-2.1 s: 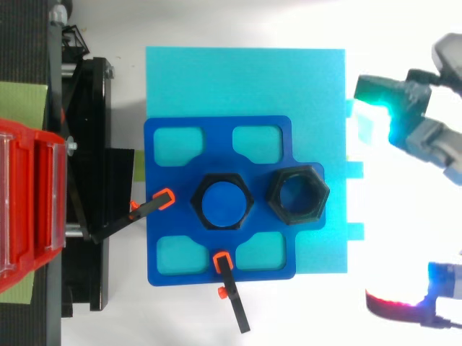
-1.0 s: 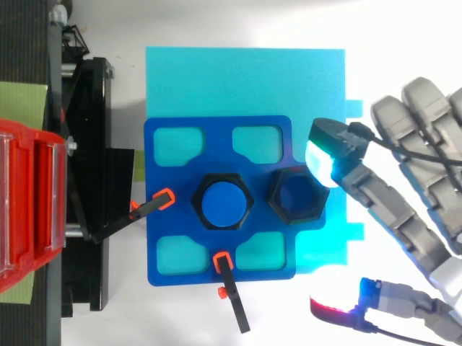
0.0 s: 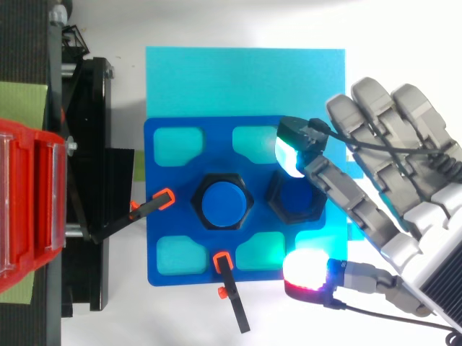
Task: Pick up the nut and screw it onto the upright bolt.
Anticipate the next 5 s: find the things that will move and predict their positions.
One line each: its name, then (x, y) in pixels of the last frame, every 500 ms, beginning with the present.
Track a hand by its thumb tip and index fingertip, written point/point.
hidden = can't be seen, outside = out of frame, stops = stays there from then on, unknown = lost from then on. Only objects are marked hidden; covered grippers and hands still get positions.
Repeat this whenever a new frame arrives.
black hexagonal nut: (298, 195) (298, 195) (298, 195) (297, 196) (299, 199) (296, 210) (318, 216) (278, 226) (232, 227) (217, 217) (202, 207)
grey five-fingered robot hand: (302, 260)/(287, 161) (302, 245)/(289, 149) (303, 242)/(289, 152) (304, 242)/(290, 159) (307, 234)/(297, 165) (304, 249)/(297, 177) (328, 262)/(318, 176) (292, 273)/(271, 183) (248, 271)/(220, 185) (234, 260)/(203, 175) (219, 248)/(187, 165)

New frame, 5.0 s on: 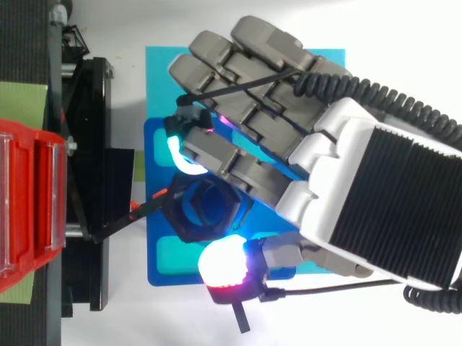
black hexagonal nut: (201, 206) (210, 212) (220, 215) (219, 206) (223, 202) (223, 206) (223, 214) (224, 215) (225, 210) stops
grey five-fingered robot hand: (218, 247)/(186, 164) (228, 251)/(193, 169) (238, 254)/(204, 172) (238, 246)/(205, 164) (240, 242)/(211, 161) (239, 246)/(209, 166) (236, 253)/(202, 178) (236, 251)/(200, 181) (236, 245)/(204, 172) (235, 247)/(202, 170) (226, 276)/(177, 181)

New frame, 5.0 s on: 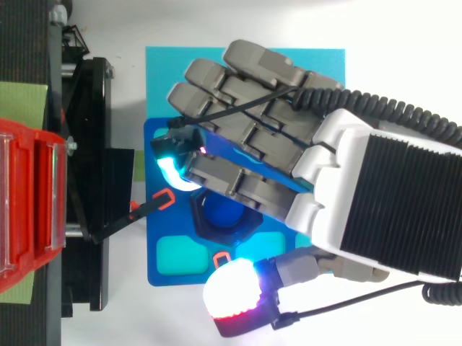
grey five-fingered robot hand: (226, 275)/(178, 181) (223, 290)/(165, 185) (231, 337)/(163, 234) (237, 342)/(167, 241) (235, 323)/(168, 225) (238, 297)/(176, 203) (242, 268)/(185, 182) (247, 246)/(206, 169) (244, 253)/(195, 171) (236, 289)/(156, 193) (229, 316)/(150, 222)

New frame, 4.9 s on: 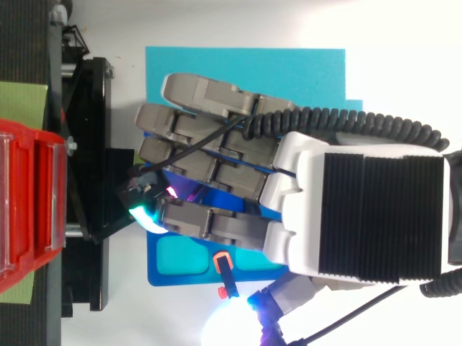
grey five-fingered robot hand: (228, 319)/(147, 224) (231, 303)/(159, 216) (236, 278)/(175, 199) (240, 245)/(195, 178) (239, 240)/(185, 168) (227, 258)/(151, 181) (227, 255)/(159, 182) (231, 245)/(180, 179) (235, 227)/(201, 167) (236, 219)/(186, 152) (233, 245)/(154, 164)

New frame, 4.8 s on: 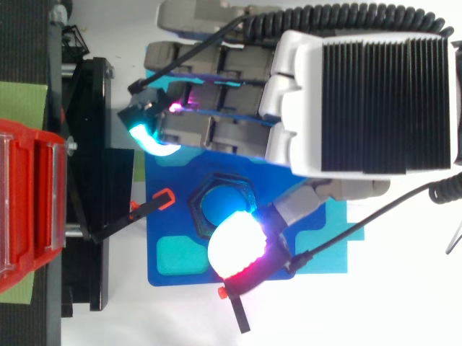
grey five-fingered robot hand: (232, 229)/(152, 147) (234, 268)/(158, 188) (235, 296)/(163, 218) (238, 267)/(174, 200) (242, 249)/(188, 182) (248, 233)/(206, 169) (248, 223)/(209, 154) (248, 248)/(193, 177) (248, 273)/(177, 199) (250, 287)/(170, 212) (257, 258)/(194, 189)

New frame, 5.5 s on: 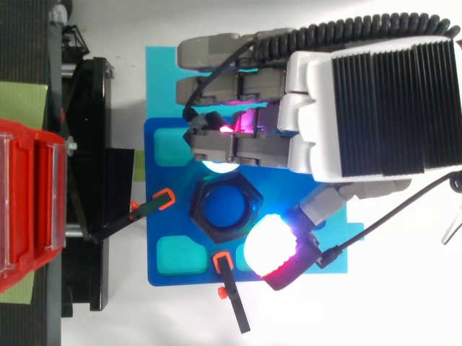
grey five-fingered robot hand: (263, 230)/(219, 165) (259, 239)/(178, 164) (246, 296)/(154, 220) (255, 275)/(169, 205) (263, 255)/(188, 188) (269, 235)/(212, 169) (259, 268)/(156, 183) (260, 306)/(152, 216) (263, 305)/(163, 218) (265, 292)/(174, 210) (267, 272)/(182, 195)

